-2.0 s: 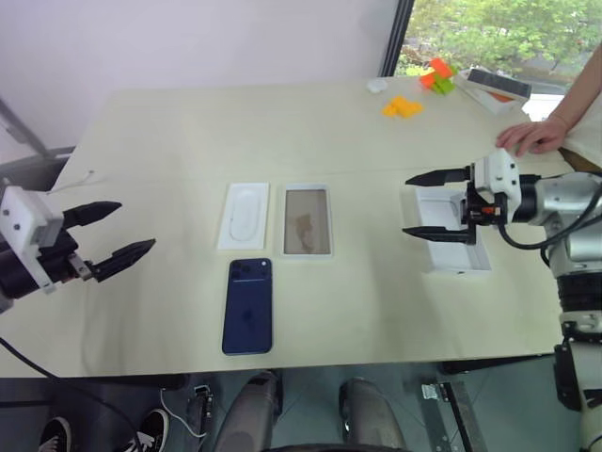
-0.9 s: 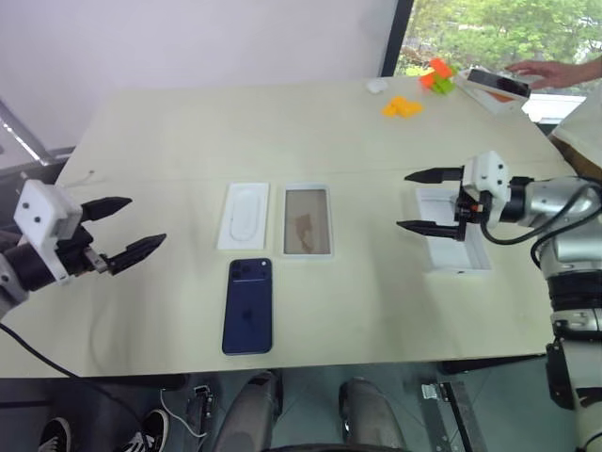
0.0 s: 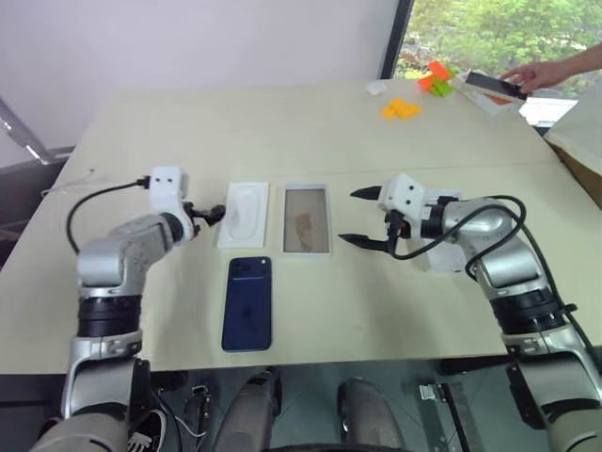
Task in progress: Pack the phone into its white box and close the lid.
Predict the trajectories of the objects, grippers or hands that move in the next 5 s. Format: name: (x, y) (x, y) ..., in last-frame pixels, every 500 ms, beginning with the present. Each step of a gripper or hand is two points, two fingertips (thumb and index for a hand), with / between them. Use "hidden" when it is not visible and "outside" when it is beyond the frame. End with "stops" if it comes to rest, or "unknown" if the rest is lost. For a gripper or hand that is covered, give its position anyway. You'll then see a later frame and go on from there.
white insert tray: (244, 215) (245, 214) (251, 215) (263, 209) (277, 203) (293, 209) (304, 215) (305, 215) stops
left gripper: (213, 215)/(226, 208) (235, 218)/(249, 209) (238, 212)/(241, 208) (248, 204)/(251, 201) (261, 197)/(263, 194) (276, 202)/(279, 199) (289, 209)/(293, 205) (293, 212)/(301, 203) (297, 215)/(309, 202) (298, 213)/(318, 198) (299, 208)/(318, 200)
right gripper: (350, 194)/(338, 235) (348, 193)/(335, 234) (348, 192)/(336, 233) (356, 190)/(343, 231) (366, 187)/(353, 228) (369, 193)/(357, 234) (373, 195)/(359, 235) (373, 193)/(360, 233) (373, 191)/(360, 231) (371, 190)/(357, 229) (369, 189)/(355, 228)
human hand: (521, 92)/(500, 77) (522, 91)/(501, 79) (523, 90)/(502, 80) (521, 89)/(502, 80) (523, 89)/(503, 80) (522, 88)/(502, 79) (520, 87)/(500, 77) (512, 84)/(493, 74) (504, 81)/(487, 70) (508, 82)/(489, 76) (511, 83)/(491, 76)

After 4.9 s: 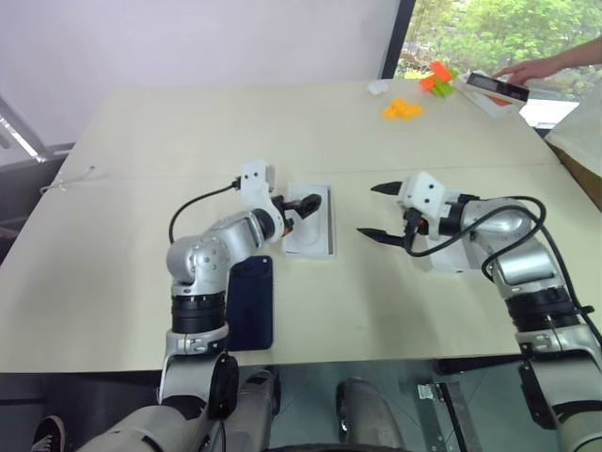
left gripper: (299, 206)/(321, 197) (301, 215)/(307, 211) (304, 223)/(307, 220) (267, 222)/(270, 219) (229, 221)/(233, 217) (199, 261)/(204, 257) (181, 313)/(186, 309) (216, 306)/(227, 297) (225, 304)/(239, 292) (228, 302)/(246, 290) (230, 299)/(249, 286)
right gripper: (370, 189)/(356, 229) (368, 185)/(354, 225) (366, 185)/(351, 225) (353, 189)/(340, 231) (340, 194)/(328, 238) (315, 209)/(307, 259) (293, 267)/(293, 272) (292, 286)/(292, 289) (276, 296)/(276, 299) (270, 294)/(270, 297) (266, 293)/(266, 296)
human hand: (511, 83)/(491, 76) (512, 83)/(493, 76) (514, 84)/(493, 77) (508, 82)/(488, 76) (503, 81)/(483, 74) (493, 79)/(473, 73) (493, 79)/(473, 73) (491, 80)/(469, 73) (491, 82)/(470, 75) stops

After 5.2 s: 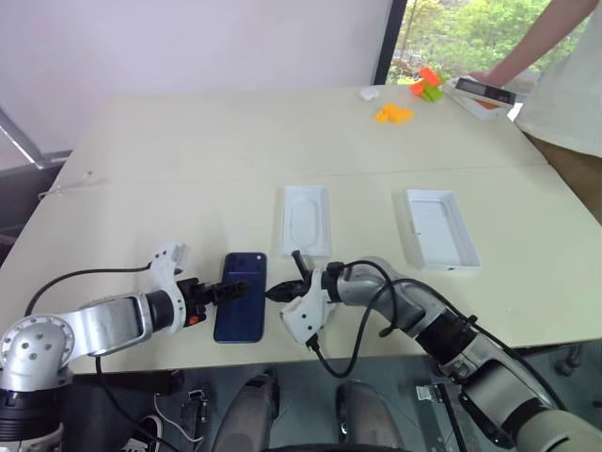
white insert tray: (306, 221) (306, 222) (306, 222) (307, 221) (306, 221) (308, 221) (307, 225) (309, 241) (314, 254) (314, 256) (319, 257)
white box base: (306, 222) (306, 223) (306, 223) (307, 222) (306, 222) (308, 222) (307, 226) (309, 242) (314, 255) (314, 257) (319, 258)
dark blue phone: (241, 297) (229, 295) (231, 293) (233, 282) (219, 265) (222, 265) (228, 260) (228, 254) (230, 243) (242, 239) (278, 234)
left gripper: (230, 298)/(250, 284) (233, 297)/(254, 285) (238, 296)/(242, 292) (234, 288)/(237, 285) (225, 270)/(228, 267) (229, 270)/(233, 267) (235, 266)/(239, 262) (234, 260)/(238, 256) (237, 248)/(241, 245) (248, 246)/(252, 243) (282, 238)/(285, 236)
right gripper: (264, 293)/(264, 296) (255, 296)/(255, 299) (255, 295)/(255, 298) (265, 276)/(265, 287) (293, 214)/(291, 256) (298, 241)/(299, 274) (303, 252)/(303, 270) (308, 267)/(308, 281) (308, 278)/(306, 300) (311, 260)/(306, 298) (349, 217)/(341, 252)
human hand: (486, 84)/(466, 75) (488, 81)/(468, 73) (489, 81)/(469, 73) (494, 80)/(473, 71) (495, 76)/(473, 66) (496, 75)/(474, 65) (495, 75)/(469, 67) (509, 84)/(466, 70) (502, 83)/(463, 70) (504, 82)/(465, 70) (514, 86)/(473, 73)

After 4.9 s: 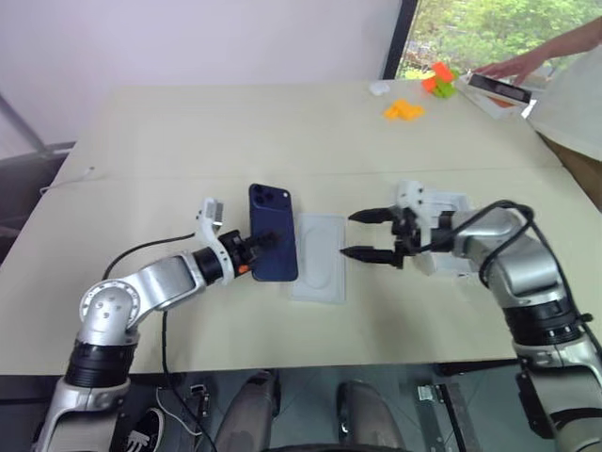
white insert tray: (319, 257) (319, 257) (319, 257) (320, 257) (314, 258) (309, 259) (307, 259) hidden hidden hidden hidden
white box base: (319, 258) (319, 258) (319, 258) (320, 258) (314, 259) (309, 260) stops
dark blue phone: (273, 233) (299, 238) (310, 246) (313, 252) (310, 254) (306, 256) stops
left gripper: (277, 237)/(280, 234) (302, 243)/(306, 240) (313, 251)/(317, 249) (314, 256)/(318, 253) (311, 258)/(323, 253) (308, 259)/(328, 252) (303, 258)/(326, 251) (295, 255)/(317, 249) (291, 251)/(309, 245) (289, 251)/(301, 246) (288, 251)/(293, 247)
right gripper: (347, 218)/(339, 250) (357, 217)/(351, 260) (356, 218)/(348, 261) (353, 218)/(344, 259) (351, 217)/(343, 258) (349, 216)/(341, 257) (348, 216)/(340, 257) (346, 216)/(338, 257) (338, 223)/(332, 255) (330, 233)/(327, 253) (321, 244)/(321, 250)

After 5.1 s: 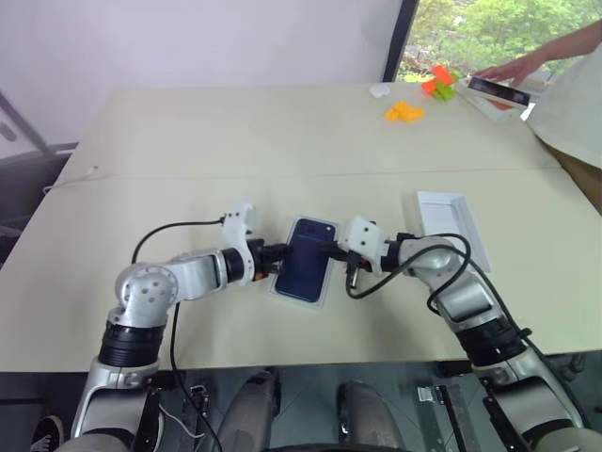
white box base: (305, 260) (310, 261) (324, 262) (361, 260) (383, 259) (385, 259) (382, 257) stops
dark blue phone: (305, 260) (310, 261) (324, 261) (360, 259) (383, 258) (384, 259) (381, 256) stops
white box lid with phone picture: (453, 233) (455, 233) (456, 234) (456, 234) (456, 234) (455, 233) (452, 232) (452, 232) (452, 232) (452, 232) (431, 211)
left gripper: (288, 251)/(292, 248) (285, 248)/(288, 246) (297, 256)/(300, 253) (331, 258)/(334, 256) (352, 259)/(355, 256) (353, 255)/(356, 253) (341, 232)/(348, 232) (293, 199)/(317, 208) (278, 206)/(302, 222) (264, 213)/(287, 236) (263, 209)/(287, 231)
right gripper: (320, 246)/(320, 250) (333, 249)/(333, 252) (351, 252)/(351, 255) (382, 244)/(382, 247) (404, 242)/(404, 245) (405, 240)/(405, 243) (404, 218)/(401, 226) (416, 192)/(398, 217) (422, 210)/(401, 228) (428, 229)/(404, 238) (410, 215)/(407, 216)

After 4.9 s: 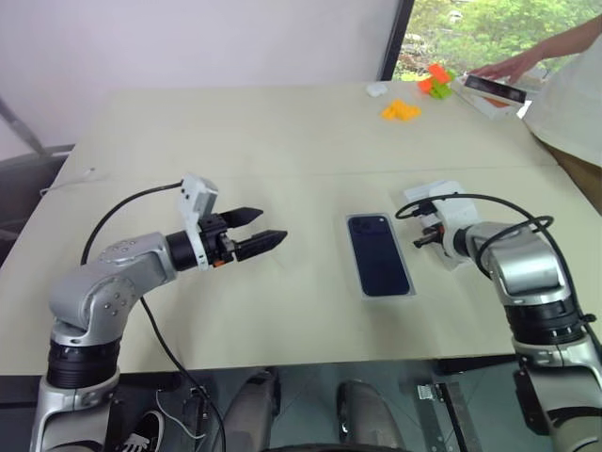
white box lid with phone picture: (448, 226) (365, 149) (319, 205) (326, 241) (328, 245) (334, 245) (341, 245) (353, 248) (372, 253) (381, 255) (382, 255)
left gripper: (264, 211)/(288, 233) (256, 203)/(281, 224) (255, 201)/(282, 223) (282, 222)/(300, 237) (309, 231)/(311, 233) (316, 240)/(319, 241) (328, 243)/(331, 245) (336, 240)/(339, 242) (349, 232)/(352, 234) (344, 233)/(347, 234) (347, 247)/(350, 249)
right gripper: (424, 230)/(421, 232) (353, 155)/(350, 153) (314, 208)/(310, 206) (321, 236)/(318, 234) (323, 239)/(320, 237) (329, 239)/(319, 234) (347, 232)/(332, 224) (371, 210)/(362, 211) (396, 182)/(375, 201) (405, 190)/(385, 213) (407, 217)/(397, 230)

